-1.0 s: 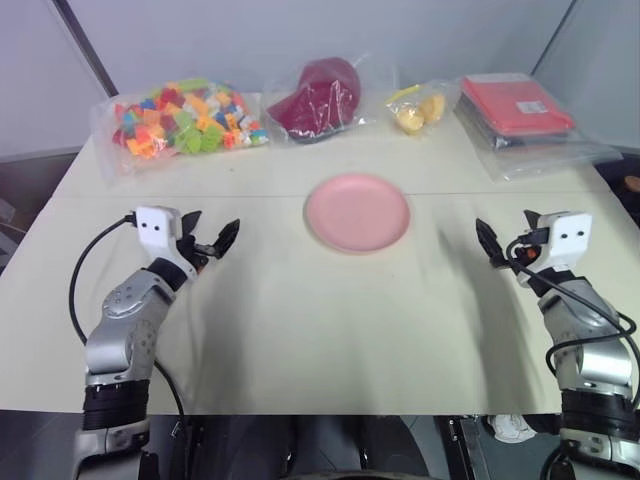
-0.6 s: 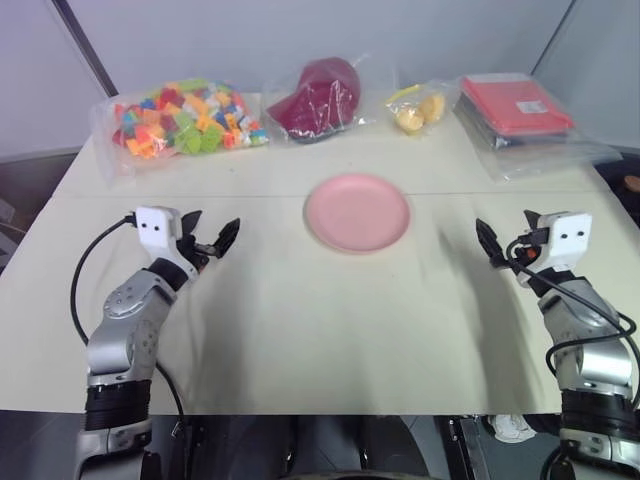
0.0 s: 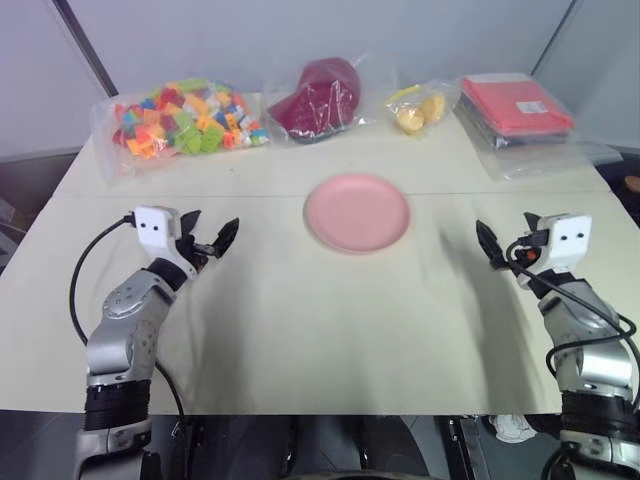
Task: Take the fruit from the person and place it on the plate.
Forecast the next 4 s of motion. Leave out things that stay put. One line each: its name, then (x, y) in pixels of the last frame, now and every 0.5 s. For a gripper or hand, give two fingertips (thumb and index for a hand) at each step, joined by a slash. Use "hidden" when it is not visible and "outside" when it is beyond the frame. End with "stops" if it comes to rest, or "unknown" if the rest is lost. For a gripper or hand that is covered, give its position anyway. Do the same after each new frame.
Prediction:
orange fruit: hidden hidden (523, 114) (482, 131) (467, 139) (473, 142) (478, 145) (431, 174) (372, 211)
left gripper: (238, 218)/(201, 210) (238, 214)/(200, 206) (238, 215)/(200, 207) (261, 229)/(229, 204) (275, 233)/(248, 199) (279, 231)/(251, 198) (282, 230)/(253, 197) (275, 237)/(245, 206) (264, 248)/(234, 222)
right gripper: (477, 220)/(524, 212) (477, 220)/(524, 212) (477, 221)/(524, 214) (477, 222)/(524, 215) (468, 203)/(515, 196) (459, 175)/(504, 168) (449, 147)/(493, 141) (404, 168)/(442, 160) (351, 202)/(383, 191)
human hand: outside outside (541, 97)/(482, 82) (499, 115)/(437, 107) (482, 119)/(421, 117) (484, 109)/(431, 114) (486, 99)/(441, 111) outside outside

